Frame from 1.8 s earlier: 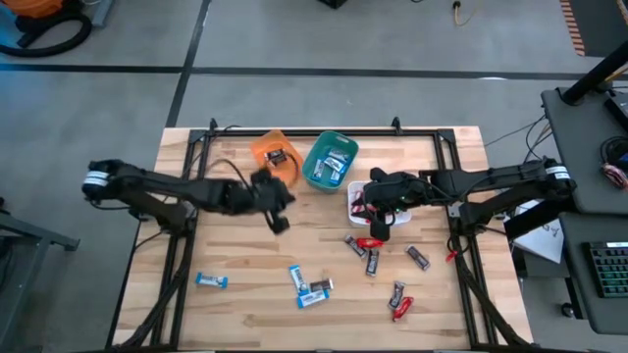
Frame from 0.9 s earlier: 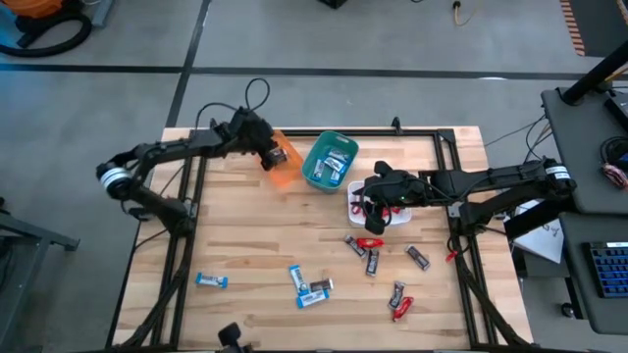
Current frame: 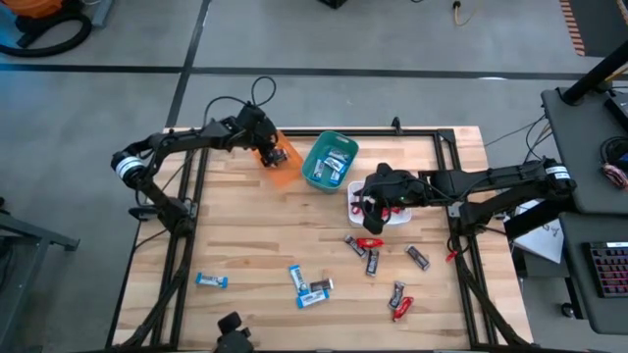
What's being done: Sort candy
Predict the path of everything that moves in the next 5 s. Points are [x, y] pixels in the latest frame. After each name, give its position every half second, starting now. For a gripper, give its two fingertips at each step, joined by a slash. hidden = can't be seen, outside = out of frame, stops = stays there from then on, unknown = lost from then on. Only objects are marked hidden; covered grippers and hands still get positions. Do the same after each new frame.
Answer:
brown candy bar: [396, 294] [396, 294] [396, 294] [396, 294] [396, 295] [396, 296] [393, 294] hidden [314, 237] [307, 231] [305, 228]
robot's left gripper: [271, 141]/[274, 147] [281, 144]/[284, 151] [289, 181]/[289, 188] [283, 188]/[283, 195] [283, 189]/[283, 196] [283, 189]/[283, 196] [284, 189]/[283, 196] [284, 197]/[282, 205] [285, 199]/[283, 206] [295, 209]/[290, 220] [307, 226]/[299, 237]
robot's right gripper: [352, 204]/[354, 196] [365, 232]/[368, 228] [388, 264]/[394, 261] [399, 286]/[406, 283] [397, 295]/[408, 290] [395, 294]/[403, 290] [393, 288]/[396, 287] [363, 261]/[365, 259] [317, 236]/[317, 233] [302, 231]/[301, 227] [303, 229]/[302, 225]

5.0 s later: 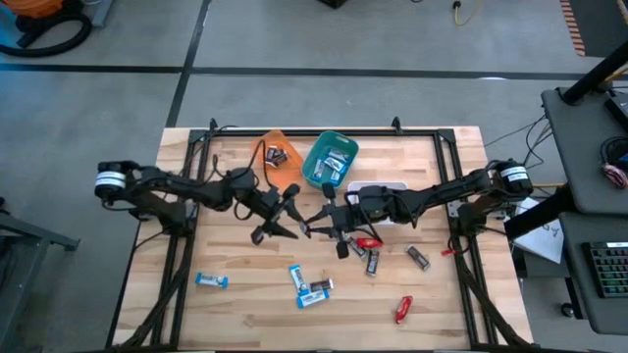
brown candy bar: [305, 228] [305, 228] [305, 222] [290, 185] [278, 154] stops
robot's left gripper: [307, 226]/[299, 237] [312, 229]/[309, 233] [310, 223]/[309, 225] [276, 154]/[277, 155] [271, 147]/[272, 149] [270, 147]/[271, 149] [268, 144]/[271, 150] [289, 157]/[290, 163] [286, 174]/[286, 182] stops
robot's right gripper: [303, 229]/[302, 225] [303, 229]/[302, 225] [309, 217]/[308, 205] [318, 206]/[320, 194] [320, 207]/[322, 196] [321, 209]/[323, 198] [325, 210]/[327, 200] [336, 220]/[340, 211] [358, 249]/[363, 242] [384, 278]/[392, 274] [404, 301]/[414, 300]

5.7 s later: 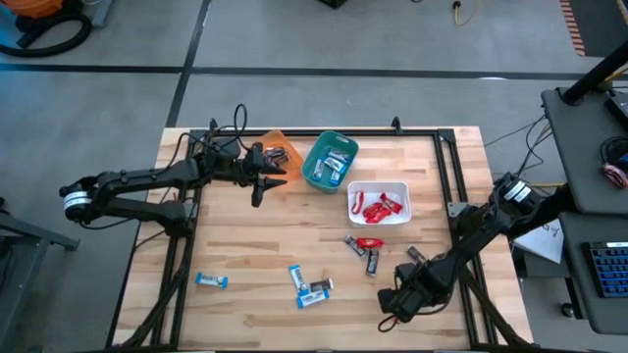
red candy bar: hidden hidden [407, 314] [395, 278] [383, 242] [371, 206] [371, 197] [372, 189] [377, 189] hidden hidden
robot's left gripper: [286, 174]/[286, 182] [286, 174]/[286, 182] [286, 174]/[286, 182] [285, 172]/[286, 179] [285, 172]/[286, 179] [285, 172]/[286, 179] [285, 172]/[286, 179] [285, 172]/[286, 179] [285, 172]/[286, 179] [285, 172]/[286, 179] [290, 197]/[290, 204]
robot's right gripper: [401, 307]/[412, 306] [399, 306]/[410, 305] [402, 307]/[409, 307] [406, 308]/[408, 308] [380, 273]/[381, 273] [368, 201]/[370, 200] [365, 187]/[367, 186] [370, 184]/[372, 184] [375, 184]/[377, 183] [371, 185]/[381, 182] [362, 189]/[372, 183]

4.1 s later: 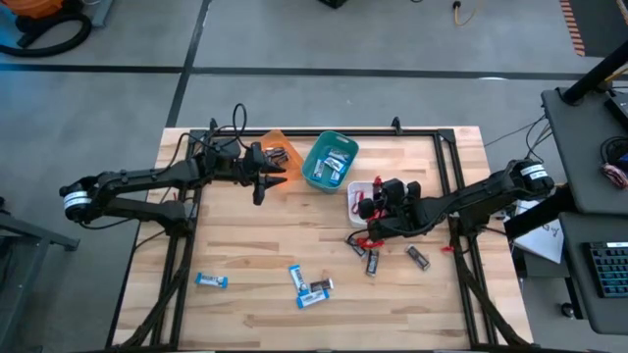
robot's left gripper: [285, 172]/[286, 179] [285, 173]/[287, 180] [290, 205]/[289, 213] [283, 239]/[279, 247] [289, 254]/[282, 267] [297, 263]/[288, 277] [300, 265]/[291, 279] [301, 264]/[291, 278] [304, 272]/[294, 284] [300, 276]/[296, 281] [299, 275]/[295, 280]
robot's right gripper: [374, 184]/[378, 183] [371, 186]/[381, 183] [360, 191]/[369, 184] [348, 217]/[353, 206] [348, 226]/[353, 215] stops

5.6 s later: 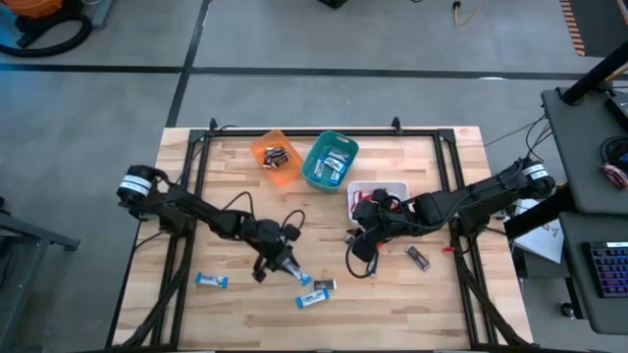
blue and white candy bar: [298, 273] [313, 191] [325, 156] [330, 156] [331, 158] stops
robot's left gripper: [298, 268]/[294, 273] [309, 191]/[310, 196] [320, 154]/[324, 158] [324, 155]/[328, 159] [323, 154]/[330, 161] [327, 158]/[332, 166] [301, 180]/[304, 190] [290, 184]/[292, 193] stops
robot's right gripper: [348, 231]/[353, 220] [348, 231]/[352, 220] [347, 231]/[352, 220] [347, 231]/[351, 220] [346, 231]/[351, 220] [349, 243]/[354, 233] [357, 258]/[365, 252] [362, 265]/[371, 260] [369, 264]/[376, 257] [368, 264]/[376, 257] [374, 261]/[378, 258]

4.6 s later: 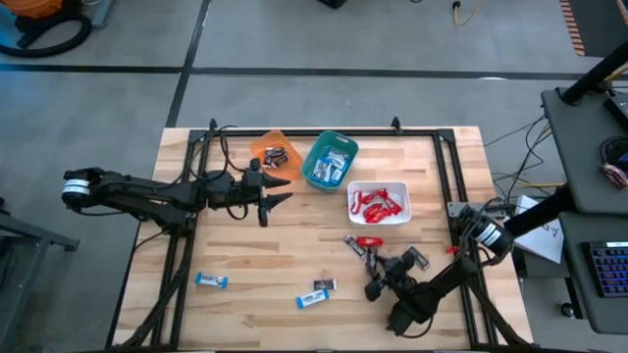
brown candy bar: [371, 260] [374, 259] [376, 263] [377, 264] [377, 264] [376, 264] [376, 264] [375, 265] [369, 255] [355, 245] [341, 243]
robot's right gripper: [369, 263]/[377, 256] [375, 261]/[377, 259] [376, 263]/[377, 262] [377, 265]/[378, 264] [375, 266]/[383, 258] [369, 267]/[379, 257] [372, 264]/[378, 259] [371, 264]/[376, 259] [368, 259]/[372, 253] [350, 244]/[355, 237] [323, 245]/[326, 237]

